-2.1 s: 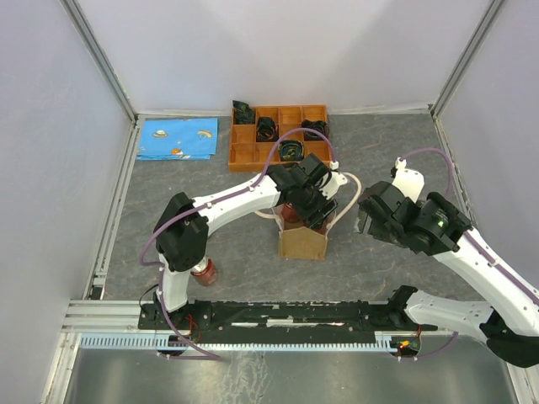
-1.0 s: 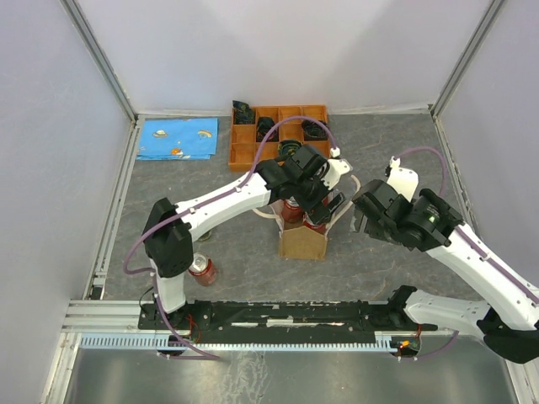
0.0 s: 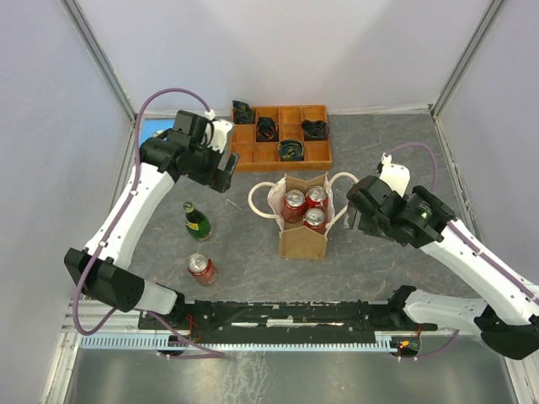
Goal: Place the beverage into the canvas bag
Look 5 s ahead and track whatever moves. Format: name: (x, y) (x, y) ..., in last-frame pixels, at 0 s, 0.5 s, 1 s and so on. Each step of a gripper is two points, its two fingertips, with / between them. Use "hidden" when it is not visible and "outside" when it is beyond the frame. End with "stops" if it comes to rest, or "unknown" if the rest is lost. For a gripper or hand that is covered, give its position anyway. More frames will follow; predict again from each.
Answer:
green glass bottle: (197, 223) (197, 223) (197, 223) (197, 223) (197, 223) (197, 223) (199, 218) (207, 194) (242, 160) (277, 170) (288, 197)
robot's left gripper: (201, 173)/(227, 186) (177, 193)/(205, 204) (181, 200)/(208, 205) (183, 203)/(205, 205) (182, 202)/(201, 203) (187, 206)/(200, 207) (190, 207)/(201, 208) (200, 181)/(210, 182) (233, 128)/(243, 131) (286, 147)/(294, 153) (291, 183)/(299, 189)
robot's right gripper: (351, 219)/(384, 226) (345, 222)/(377, 228) (343, 224)/(375, 229) (343, 224)/(375, 229) (342, 223)/(374, 227) (342, 222)/(374, 227) (342, 222)/(374, 227) (341, 222)/(373, 228) (342, 222)/(374, 228) stops

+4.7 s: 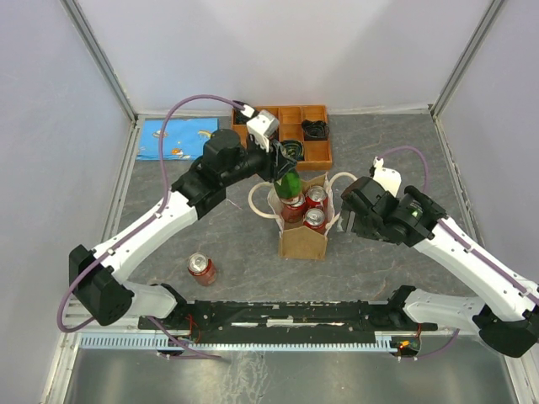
green glass bottle: (286, 179) (289, 205) (292, 217) (293, 220) (293, 221) hidden hidden hidden (294, 219) stops
robot's left gripper: (288, 155)/(297, 161) (292, 185)/(299, 191) (292, 195)/(300, 202) (297, 199)/(305, 207) (297, 202)/(304, 210) (297, 201)/(304, 210) (295, 201)/(304, 211) (291, 192)/(307, 210) (292, 184)/(308, 202) (297, 204)/(304, 228) (294, 236)/(294, 258)
robot's right gripper: (343, 224)/(375, 231) (346, 226)/(378, 233) (348, 227)/(380, 235) (350, 228)/(381, 235) (350, 228)/(381, 235) (352, 228)/(384, 236) (352, 229)/(384, 237) (353, 229)/(385, 238) (351, 229)/(383, 238) (352, 229)/(383, 238) (359, 223)/(391, 232)

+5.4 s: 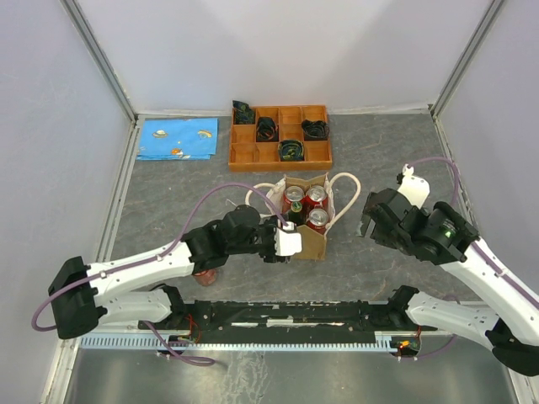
robot's left gripper: (292, 227)/(294, 249) (292, 223)/(294, 244) (296, 239)/(295, 256) (298, 245)/(294, 262) (299, 200)/(305, 230) (227, 172)/(248, 189) (200, 202)/(225, 216) (202, 203)/(221, 225) (191, 240)/(199, 269) (193, 254)/(199, 282) (197, 257)/(202, 275)
robot's right gripper: (361, 226)/(393, 236) (362, 228)/(393, 238) (364, 230)/(395, 241) (370, 215)/(404, 223) (357, 209)/(391, 215) (340, 199)/(374, 200) (331, 200)/(365, 200) (326, 198)/(359, 198) (327, 203)/(360, 202) stops

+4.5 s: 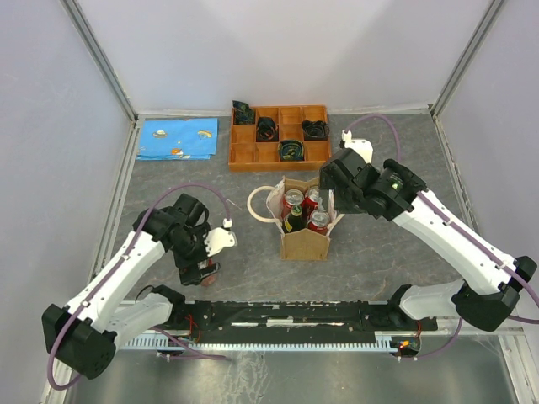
red soda can: (202, 269) (204, 269) (229, 203) (253, 172) (253, 172) (253, 176) (260, 173) (281, 169) (301, 189) (314, 214) (314, 222)
robot's left gripper: (193, 255)/(199, 282) (198, 256)/(202, 275) (217, 191)/(226, 211) (239, 161)/(251, 177) (238, 160)/(251, 175) (237, 166)/(249, 181) (243, 167)/(255, 180) (268, 157)/(277, 174) (306, 177)/(314, 196) (309, 198)/(314, 218) (310, 209)/(311, 231)
robot's right gripper: (325, 203)/(358, 203) (325, 203)/(358, 203) (307, 226)/(335, 218) (308, 246)/(333, 229) (292, 247)/(311, 224) (290, 259)/(305, 238) (292, 269)/(307, 248) (293, 220)/(318, 198) (359, 190)/(393, 180) (362, 195)/(397, 186) (366, 199)/(401, 191)

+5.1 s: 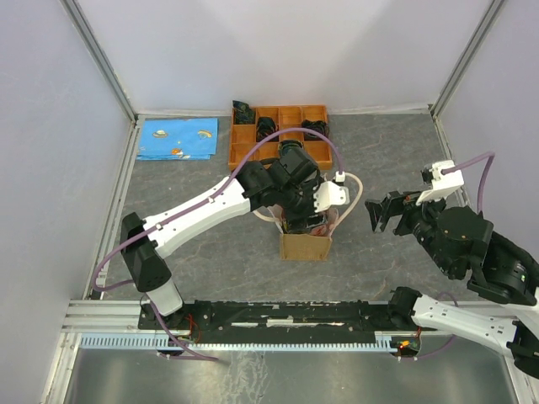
robot's left gripper: (309, 209)/(310, 231) (304, 210)/(303, 232) (298, 211)/(297, 233) (298, 211)/(295, 233) (295, 215)/(290, 236) (298, 218)/(293, 239) (299, 221)/(295, 241) (301, 217)/(299, 236) (300, 217)/(299, 236) stops
robot's right gripper: (366, 199)/(401, 192) (367, 201)/(401, 195) (364, 203)/(398, 197) (361, 204)/(395, 197) (360, 206)/(394, 199) (360, 207)/(394, 200) (362, 209)/(395, 202) (360, 211)/(394, 204) (358, 211)/(391, 204) (344, 217)/(376, 206) (331, 255)/(352, 233)

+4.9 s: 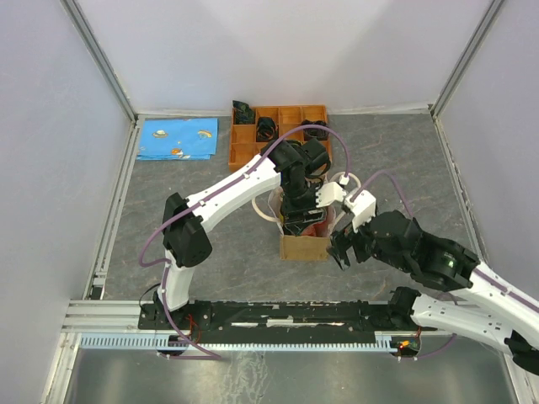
green glass bottle: (290, 221) (288, 218) (285, 215) (281, 211) (281, 210) (281, 210) (281, 210) (281, 210) (283, 211) (285, 213) (286, 215)
robot's right gripper: (328, 247)/(351, 227) (324, 263)/(340, 235) (317, 266)/(326, 235) (311, 263)/(318, 233) (314, 269)/(319, 238) (312, 272)/(317, 241) (307, 272)/(311, 242) (300, 275)/(303, 245) (298, 276)/(302, 246) (298, 276)/(304, 246) (307, 259)/(319, 228)

